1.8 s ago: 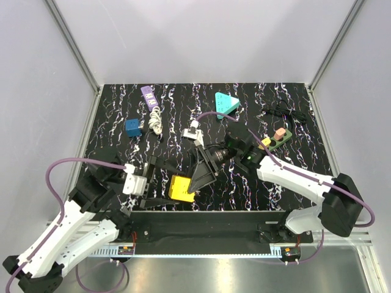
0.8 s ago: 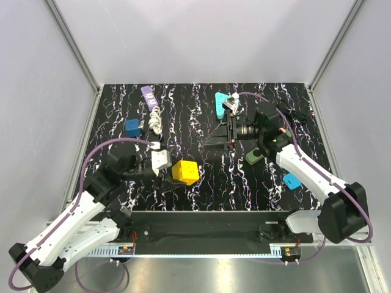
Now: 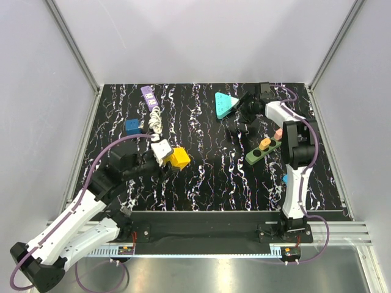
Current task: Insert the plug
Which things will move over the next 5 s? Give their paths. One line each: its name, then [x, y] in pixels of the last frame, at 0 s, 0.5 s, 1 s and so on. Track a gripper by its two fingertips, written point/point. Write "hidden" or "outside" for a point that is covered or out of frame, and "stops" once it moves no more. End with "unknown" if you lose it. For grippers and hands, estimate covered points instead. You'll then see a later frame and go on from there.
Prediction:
yellow cube plug: [179, 159] [179, 159] [179, 158] [178, 157] [178, 156] [177, 156] [177, 153] [181, 153] [189, 152] stops
teal triangular power strip: [225, 104] [224, 104] [222, 103] [218, 104] [216, 108] [213, 108] [208, 124] [202, 150] [203, 159] stops
robot's left gripper: [173, 154]/[180, 167] [172, 155]/[180, 168] [173, 155]/[180, 168] [172, 154]/[179, 166] [171, 153]/[179, 165] [171, 153]/[179, 165] [169, 152]/[178, 162] [172, 147]/[180, 158] [184, 149]/[188, 160] [186, 146]/[191, 156] [185, 147]/[190, 156]
robot's right gripper: [230, 111]/[238, 120] [231, 106]/[238, 115] [231, 100]/[233, 103] [226, 111]/[229, 115] [222, 107]/[229, 115] [223, 103]/[227, 108] [221, 115]/[224, 118] [212, 145]/[215, 147] [212, 152]/[214, 154] stops

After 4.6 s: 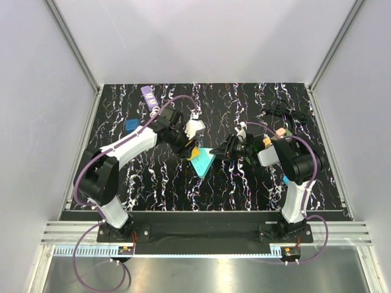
robot's left gripper: [185, 146]/[190, 156] [185, 146]/[190, 156] [185, 146]/[190, 155] [186, 145]/[191, 154] [186, 145]/[192, 152] [185, 144]/[192, 152] [179, 141]/[186, 149] [182, 141]/[188, 149] [183, 143]/[189, 151] [184, 145]/[189, 154] [185, 145]/[190, 153]

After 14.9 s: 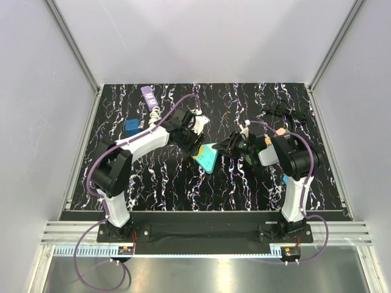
yellow cube plug: [195, 150] [189, 151] [186, 145] [187, 140] [188, 140] [188, 141] [188, 141] [188, 141] [188, 141] [188, 141] hidden
teal triangular power strip: [206, 156] [202, 158] [200, 154] stops
dark blue cube plug: [133, 128] [133, 128] [133, 128] [133, 128] [132, 128] [133, 128] [148, 135] [175, 147] [178, 149] [177, 144] [177, 139]
robot's left gripper: [190, 148]/[198, 155] [185, 146]/[198, 156] [177, 127]/[194, 135] [127, 108]/[146, 110] [125, 125]/[141, 124] [127, 127]/[137, 127] [140, 135]/[151, 135] [166, 146]/[175, 148] [169, 148]/[177, 150] [166, 141]/[175, 144] [168, 139]/[176, 140]
robot's right gripper: [213, 148]/[215, 150] [210, 149]/[212, 152] [206, 147]/[208, 150] [209, 141]/[211, 144] [209, 142]/[212, 146] [208, 138]/[217, 145] [205, 131]/[218, 130] [182, 157]/[191, 140] [176, 159]/[184, 140] [182, 159]/[193, 141] [175, 151]/[189, 137]

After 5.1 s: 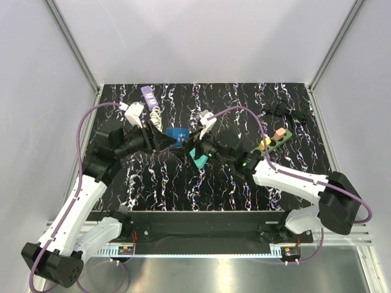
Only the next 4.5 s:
dark blue cube plug: [177, 137] [177, 126] [177, 124] [175, 122] [173, 120] [171, 118] [170, 118] [178, 121] [190, 126] [189, 129]
robot's left gripper: [168, 139]/[176, 139] [169, 132]/[175, 129] [168, 128]/[173, 126] [167, 128]/[170, 123] [165, 127]/[168, 121] [164, 126]/[167, 119] [164, 127]/[165, 120] [165, 131]/[170, 125] [171, 124]/[176, 128] [176, 118]/[176, 127]
robot's right gripper: [171, 148]/[186, 136] [165, 135]/[180, 128] [176, 132]/[177, 132] [173, 134]/[191, 124] [167, 129]/[185, 118] [164, 125]/[179, 117] [159, 123]/[176, 114] [164, 127]/[179, 120] [190, 128]/[199, 120] [184, 132]/[188, 124]

